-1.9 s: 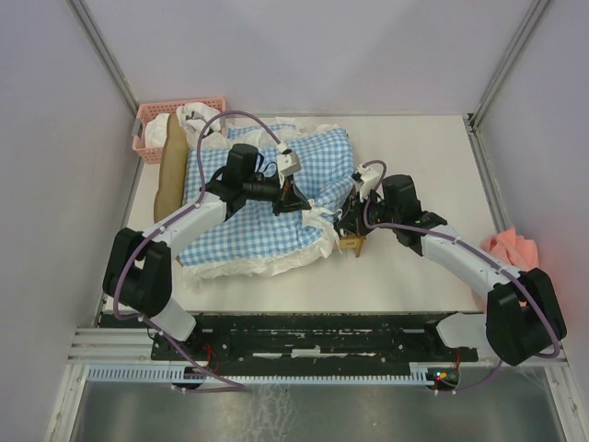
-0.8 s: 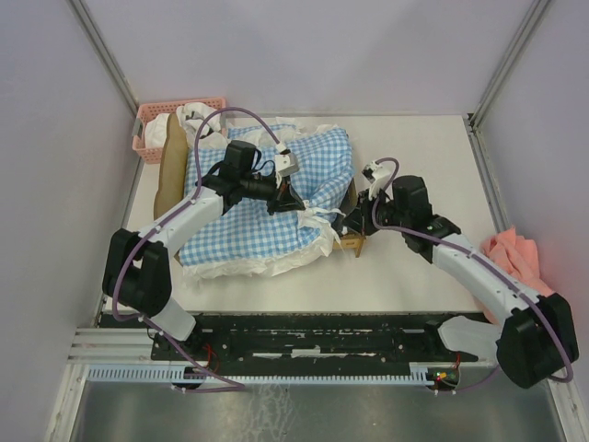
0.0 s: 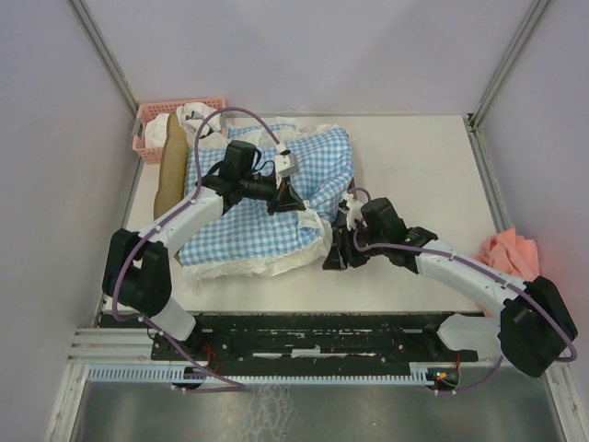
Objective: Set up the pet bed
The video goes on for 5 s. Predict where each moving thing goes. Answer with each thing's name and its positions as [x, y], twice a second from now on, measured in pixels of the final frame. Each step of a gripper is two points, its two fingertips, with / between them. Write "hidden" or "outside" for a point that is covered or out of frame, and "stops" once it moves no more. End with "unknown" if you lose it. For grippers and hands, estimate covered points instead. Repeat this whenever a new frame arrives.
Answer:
robot's right gripper: [324, 266]/[334, 263] [343, 247]/[350, 240] [331, 235]/[338, 228] [335, 228]/[335, 228] [332, 217]/[332, 217] [328, 211]/[328, 211] [331, 227]/[331, 227] [327, 229]/[327, 229] [335, 230]/[335, 230] [334, 221]/[334, 221] [329, 229]/[329, 229]

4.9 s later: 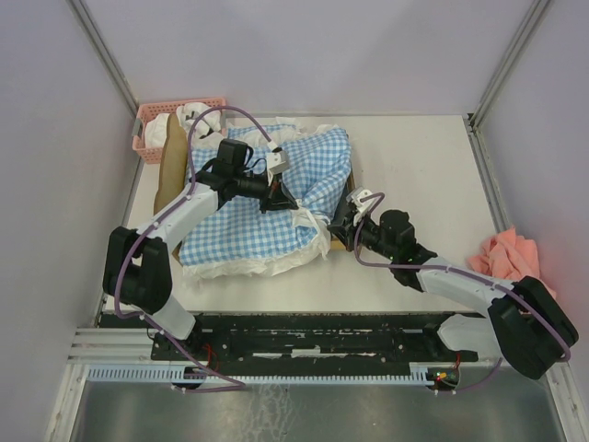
robot's left gripper: [298, 207]/[298, 207] [297, 208]/[297, 208] [303, 211]/[303, 211] [295, 207]/[295, 207] [289, 209]/[289, 209] [292, 209]/[292, 209] [292, 209]/[292, 209] [307, 215]/[307, 215] [315, 212]/[315, 212] [304, 204]/[304, 204] [303, 203]/[303, 203]
robot's right gripper: [328, 226]/[328, 226] [333, 233]/[333, 233] [336, 234]/[336, 234] [334, 217]/[334, 217] [328, 223]/[328, 223] [331, 229]/[331, 229] [330, 232]/[331, 231] [347, 241]/[359, 238] [356, 247]/[369, 247] [353, 234]/[358, 233] [350, 228]/[357, 225]

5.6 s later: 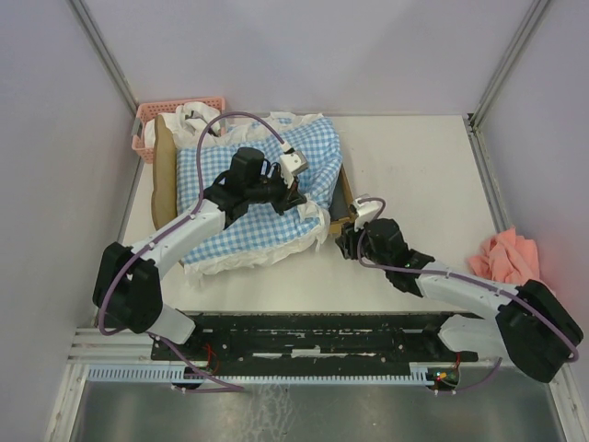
blue gingham mattress with white frill: [259, 195] [259, 195] [259, 195] [259, 195] [262, 196] [266, 197] [267, 198] [268, 200] [263, 202] [253, 205] [244, 208]
wooden pet bed frame: [254, 188] [254, 188] [254, 188] [254, 188] [254, 189] [254, 190] [254, 191] [255, 193] [250, 195] [240, 198] [232, 201]
robot's left gripper: [307, 200]/[307, 200] [309, 202]/[309, 202] [309, 202]/[309, 202] [314, 200]/[314, 200] [328, 202]/[328, 202] [331, 197]/[336, 205] [307, 190]/[316, 197] [222, 187]/[243, 186] [154, 203]/[176, 192] [153, 209]/[174, 198] [132, 193]/[155, 182]
robot's right gripper: [337, 239]/[347, 234] [324, 240]/[335, 234] [324, 237]/[336, 231] [335, 237]/[335, 237] [334, 250]/[334, 250] [343, 267]/[343, 267] [345, 274]/[345, 274] [345, 278]/[345, 278] stops

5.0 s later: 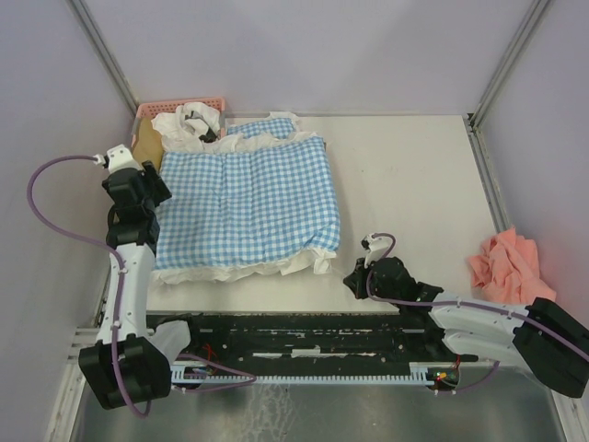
blue gingham mattress with white frill: [244, 208] [243, 208] [245, 208] [257, 205] [278, 202] [281, 202] [281, 202] [284, 203] [307, 217] [319, 206] [322, 178]
wooden pet bed frame: [232, 201] [231, 201] [234, 200] [247, 198] [266, 195] [269, 195] [269, 195] [272, 197] [296, 207] [310, 195] [315, 167]
small blue gingham pillow: [263, 134] [263, 134] [263, 134] [263, 134] [263, 134] [263, 134] [263, 134] [266, 133] [284, 129] [304, 124] [326, 121]
robot's left gripper: [132, 194]/[155, 183] [117, 173]/[142, 162] [125, 177]/[145, 169] [153, 172]/[154, 171] [175, 165]/[176, 165] [174, 163]/[184, 162] [169, 184]/[183, 178] [173, 185]/[188, 180] [206, 186]/[221, 185] [224, 157]/[238, 155] [227, 118]/[240, 114]
robot's right gripper: [344, 280]/[344, 280] [343, 281]/[343, 281] [343, 281]/[343, 281] [345, 282]/[345, 282] [349, 289]/[349, 289] [350, 287]/[350, 287] [358, 278]/[358, 278] [356, 278]/[356, 278] [359, 278]/[359, 278] [360, 272]/[360, 272] [346, 236]/[346, 236]

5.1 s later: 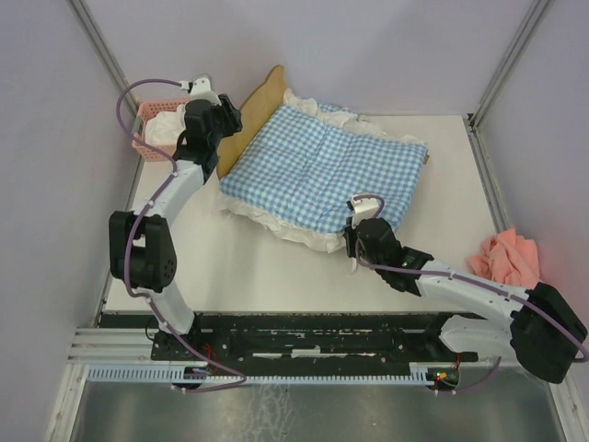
blue gingham mattress with white frill: [323, 173] [330, 181] [346, 191] [349, 186] [343, 174] stops
wooden pet bed frame: [316, 162] [322, 170] [337, 179] [339, 175] [334, 164] [331, 159] stops
robot's left gripper: [226, 116]/[238, 112] [223, 142]/[237, 138] [247, 181]/[258, 181] [252, 150]/[252, 150] [230, 134]/[242, 134] [207, 150]/[225, 148] [285, 218]/[295, 226] [325, 241]/[329, 257] [347, 239]/[351, 250] [349, 240]/[358, 242] [366, 255]/[374, 253]
robot's right gripper: [345, 233]/[345, 233] [353, 255]/[353, 255] [362, 271]/[362, 271] [357, 254]/[357, 254] [334, 242]/[334, 242] [339, 245]/[339, 245] [349, 258]/[349, 258] [362, 255]/[362, 255] [363, 260]/[363, 260] [367, 272]/[367, 272] [367, 268]/[367, 268]

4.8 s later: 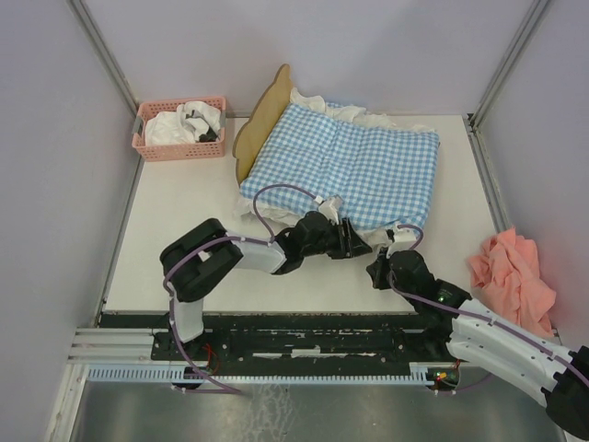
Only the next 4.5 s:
robot's left gripper: [362, 250]/[371, 250] [375, 260]/[383, 259] [379, 263]/[379, 263] [382, 265]/[382, 265] [382, 265]/[382, 265] [378, 256]/[378, 256] [380, 255]/[380, 255] stops
robot's right gripper: [367, 268]/[367, 268] [367, 269]/[367, 269] [368, 270]/[368, 270] [381, 277]/[387, 279] [386, 264]/[399, 267] [375, 263]/[386, 263] [368, 263]/[374, 247] [385, 285]/[377, 274] [379, 276]/[370, 270] [379, 268]/[368, 263]

